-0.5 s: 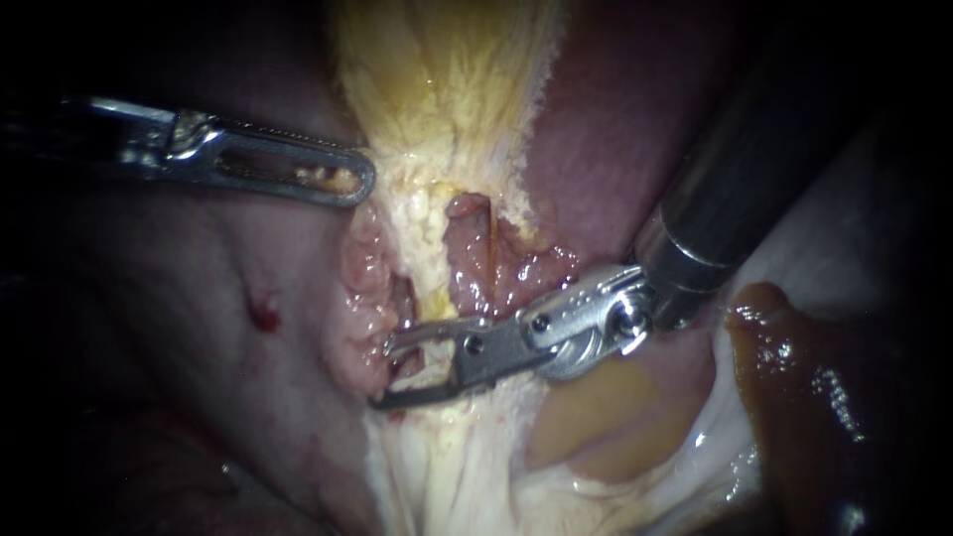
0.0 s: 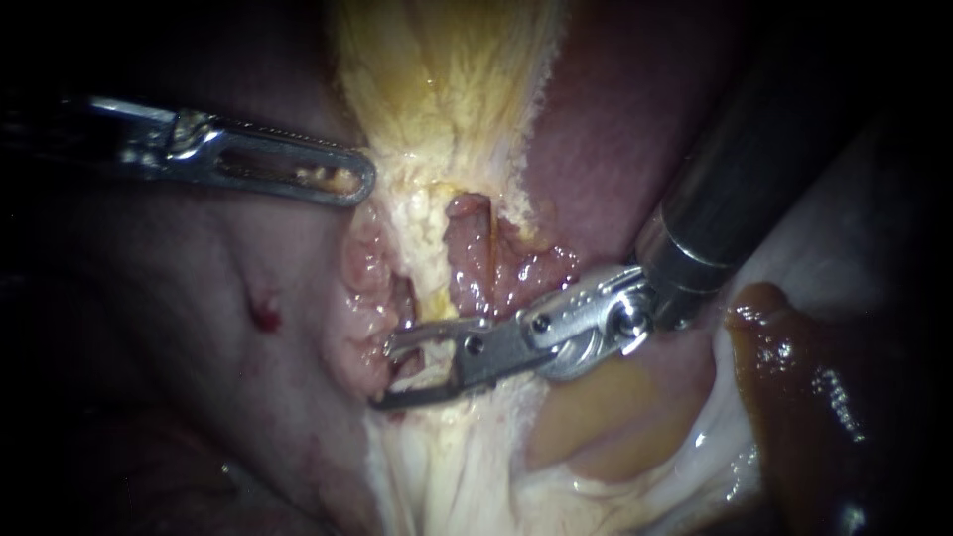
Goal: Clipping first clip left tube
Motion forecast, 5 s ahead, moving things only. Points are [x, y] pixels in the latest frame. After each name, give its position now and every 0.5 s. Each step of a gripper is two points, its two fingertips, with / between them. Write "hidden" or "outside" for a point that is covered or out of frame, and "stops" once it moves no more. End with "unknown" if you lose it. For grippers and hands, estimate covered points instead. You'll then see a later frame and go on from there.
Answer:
white surgical clip: [418, 365] [427, 366] [436, 367] [454, 361] [479, 350] [503, 339] [494, 347] [465, 362] [438, 388] [418, 396] [417, 430]
pale yellow duct tube: [430, 292] [435, 293] [440, 294] [440, 297] [436, 299] [432, 302] [432, 304] [432, 304] [418, 304] [411, 305] [411, 322]
right gripper: [387, 344]/[371, 404] [396, 340]/[381, 410] [405, 335]/[391, 416] [420, 327]/[411, 412] [439, 315]/[438, 400] [459, 304]/[465, 389] [450, 313]/[454, 396] [430, 326]/[414, 414] [403, 355]/[390, 442] [378, 365]/[369, 447] [360, 400]/[377, 488]

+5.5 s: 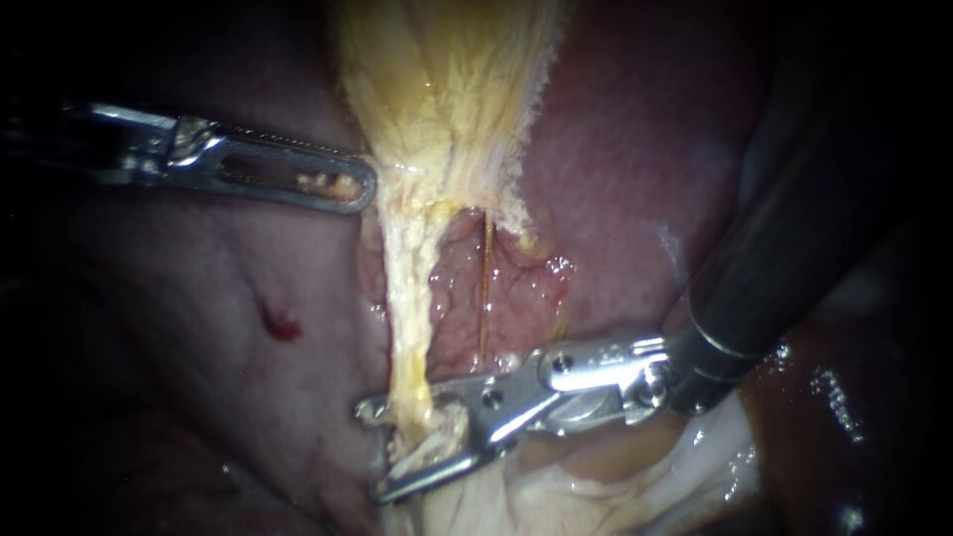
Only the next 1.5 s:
white surgical clip: [415, 438] [412, 430] [408, 422] [405, 415]
right gripper: [356, 409]/[375, 497] [352, 408]/[366, 472] [348, 406]/[356, 446] [345, 405]/[348, 426]

